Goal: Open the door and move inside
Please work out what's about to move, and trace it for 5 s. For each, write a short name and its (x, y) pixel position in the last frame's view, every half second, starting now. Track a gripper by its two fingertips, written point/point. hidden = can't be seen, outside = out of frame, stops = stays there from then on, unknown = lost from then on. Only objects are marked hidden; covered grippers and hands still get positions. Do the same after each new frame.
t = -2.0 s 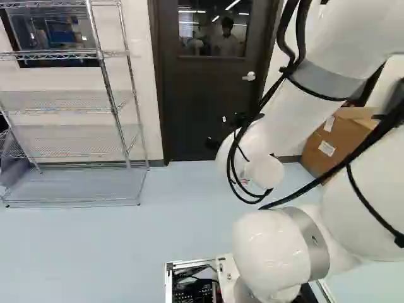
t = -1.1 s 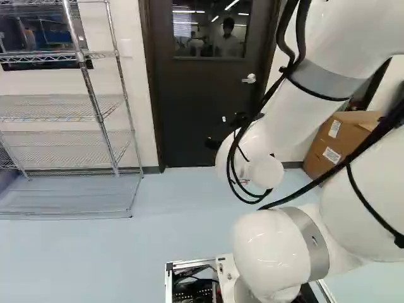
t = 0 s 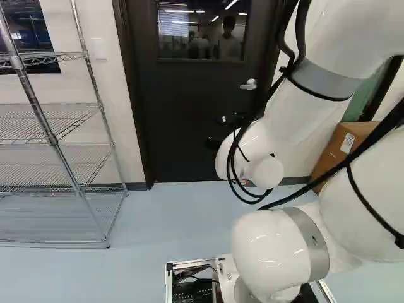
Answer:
dark door with window: (199, 87) (194, 90) (187, 92) (184, 94) (181, 95) stops
robot's right gripper: (209, 137)/(236, 136) (209, 137)/(236, 136) (209, 137)/(236, 136) (209, 137)/(236, 136) (209, 137)/(236, 136) (209, 136)/(237, 135) (214, 126)/(241, 126) (218, 116)/(245, 117) (220, 108)/(248, 108) (220, 99)/(248, 100) (220, 90)/(247, 90)

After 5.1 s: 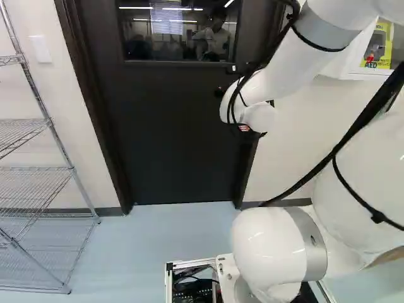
robot's right gripper: (219, 88)/(246, 88) (215, 78)/(241, 78) (209, 79)/(234, 80) (209, 86)/(233, 87) (208, 94)/(232, 94) (208, 100)/(231, 100) (207, 107)/(230, 107) (207, 111)/(230, 110) (203, 108)/(226, 108) (202, 102)/(226, 102) (202, 95)/(227, 95)

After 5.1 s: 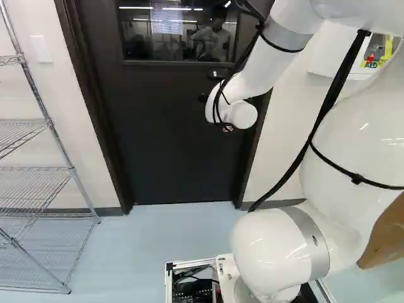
robot's right gripper: (202, 94)/(227, 93) (205, 86)/(230, 86) (210, 78)/(235, 79) (212, 80)/(237, 81) (213, 87)/(237, 88) (213, 94)/(237, 95) (213, 101)/(236, 101) (212, 107)/(235, 107) (214, 110)/(237, 111) (219, 108)/(241, 112) (216, 105)/(237, 109)

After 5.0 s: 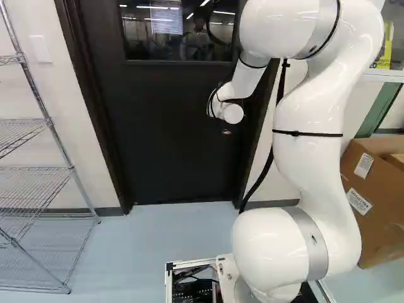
dark door with window: (178, 93) (177, 91) (175, 90) (173, 89) (171, 88) (169, 87) stops
robot's right gripper: (216, 105)/(237, 109) (213, 102)/(232, 106) (209, 100)/(228, 104) (203, 99)/(222, 103) (195, 99)/(214, 102) (188, 98)/(206, 101) (189, 99)/(208, 102) (192, 102)/(211, 105) (191, 105)/(211, 106) (189, 109)/(210, 108) (187, 114)/(209, 110)

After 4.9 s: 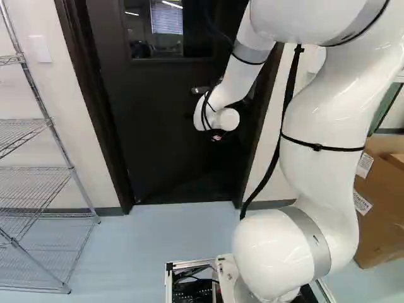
dark door with window: (166, 87) (166, 87) (166, 87) (167, 88) (168, 89) (170, 91) (174, 94) (177, 97) stops
robot's right gripper: (187, 112)/(209, 109) (187, 117)/(210, 113) (189, 119)/(212, 114) (189, 119)/(212, 114) (189, 119)/(212, 114) (189, 119)/(212, 114) (189, 119)/(212, 114) (189, 119)/(212, 114) (189, 119)/(212, 114) (192, 118)/(216, 115) (199, 116)/(223, 116)

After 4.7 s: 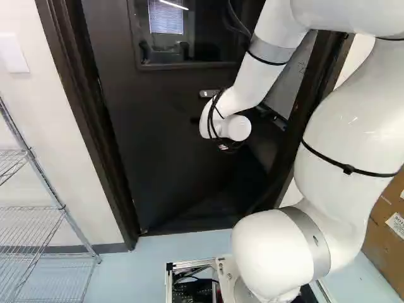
dark door with window: (178, 99) (177, 99) (176, 99) (175, 98) (169, 97) (163, 96) (158, 96) (154, 95) (149, 95) (143, 94) (138, 94)
robot's right gripper: (195, 117)/(219, 115) (201, 115)/(225, 117) (202, 111)/(224, 116) (200, 109)/(221, 116) (193, 107)/(214, 113) (186, 104)/(206, 111) (180, 103)/(199, 109) (172, 102)/(192, 107) (162, 102)/(182, 104) (152, 102)/(173, 102) (144, 103)/(164, 100)

